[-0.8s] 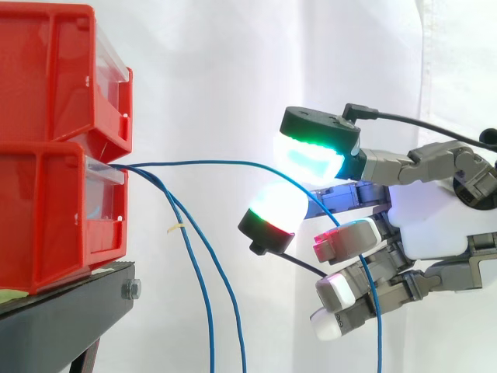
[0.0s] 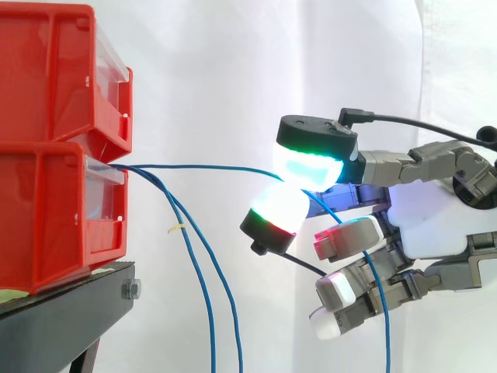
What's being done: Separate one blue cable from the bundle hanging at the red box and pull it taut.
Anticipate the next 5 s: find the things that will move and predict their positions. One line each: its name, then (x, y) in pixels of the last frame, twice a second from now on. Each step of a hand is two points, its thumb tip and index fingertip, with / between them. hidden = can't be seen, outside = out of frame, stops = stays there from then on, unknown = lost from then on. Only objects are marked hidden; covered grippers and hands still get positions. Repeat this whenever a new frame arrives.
five-fingered robot hand: (292, 172)/(280, 200) (295, 180)/(284, 209) stops

